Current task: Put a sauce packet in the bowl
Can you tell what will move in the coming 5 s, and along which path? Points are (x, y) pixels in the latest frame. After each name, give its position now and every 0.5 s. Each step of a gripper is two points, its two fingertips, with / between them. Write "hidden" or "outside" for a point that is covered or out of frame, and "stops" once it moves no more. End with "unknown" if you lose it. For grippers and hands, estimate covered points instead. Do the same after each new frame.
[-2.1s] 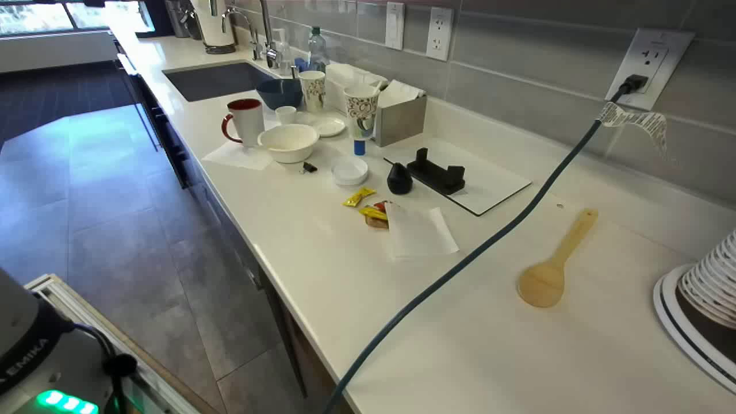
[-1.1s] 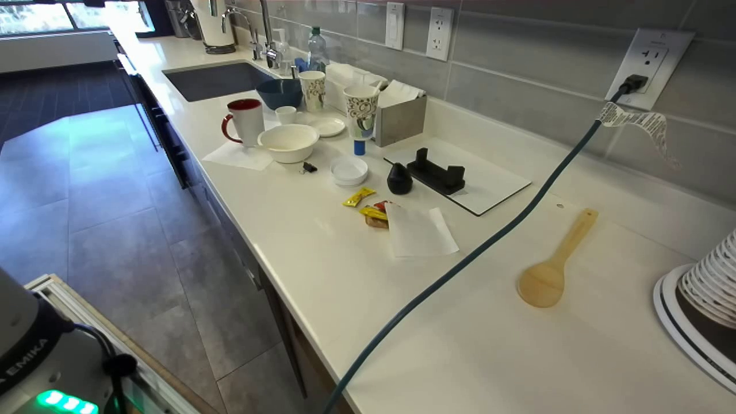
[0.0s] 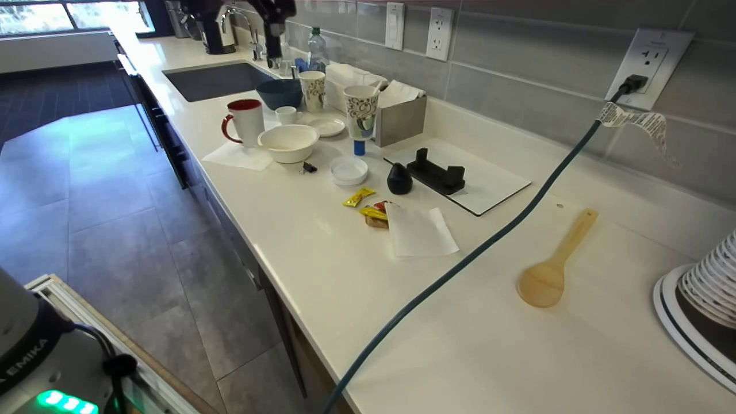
gripper: (275, 57)/(223, 54) (281, 61)/(229, 59) (320, 87)/(270, 93) (363, 153)/(316, 158) (374, 169)/(327, 173) (383, 184)/(336, 196) (383, 199)/(339, 214) (388, 204)/(354, 218) (385, 214)/(359, 226) (379, 216)/(361, 226) (376, 217)/(365, 224)

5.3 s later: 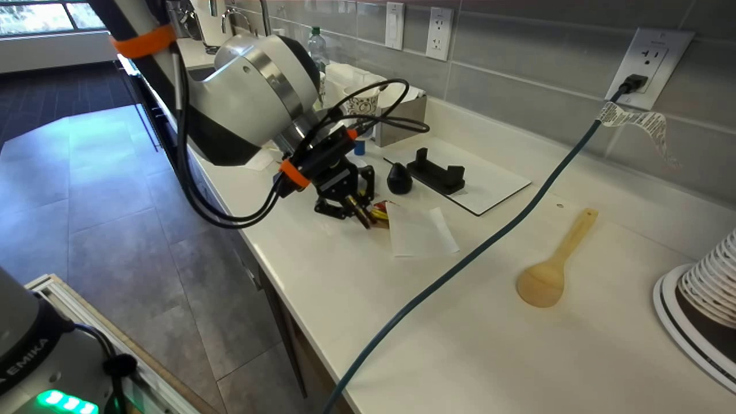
brown sauce packet: (378, 221) (375, 222) (360, 227) (346, 231) (358, 196) (340, 170) (317, 145) (305, 137) (293, 128) (284, 123) (288, 128)
long yellow sauce packet: (381, 215) (378, 216) (367, 220) (357, 223) (398, 230) (404, 233) stops
white paper napkin: (420, 231) (420, 232) (423, 235) (423, 236) (435, 236) stops
gripper: (373, 219)/(368, 223) (368, 223)/(367, 224) (350, 228)/(348, 228) (336, 230)/(334, 231) (348, 197)/(346, 198) (341, 173)/(339, 173) (311, 147)/(309, 148) (305, 142)/(304, 143) (288, 136)/(287, 137) (281, 119)/(280, 120) (288, 126)/(287, 127)

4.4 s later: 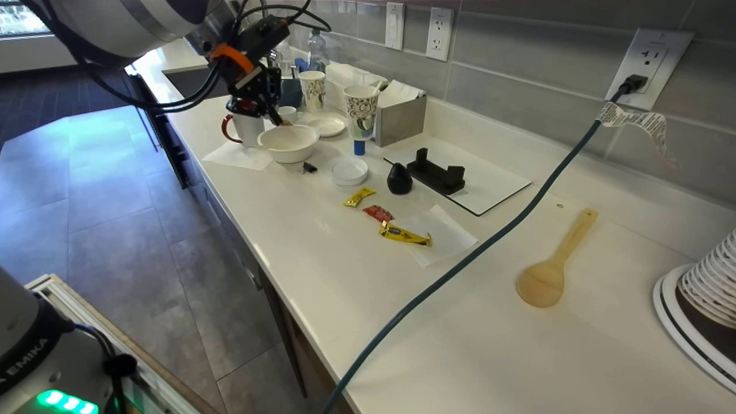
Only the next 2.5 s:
brown sauce packet: (283, 122) (287, 127) (288, 133) (282, 139) (278, 144) (277, 146)
gripper: (279, 121)/(278, 122) (287, 124)/(286, 125) (289, 133)/(288, 134) (290, 139)/(289, 140) (285, 143)/(284, 147) (287, 114)/(284, 132)

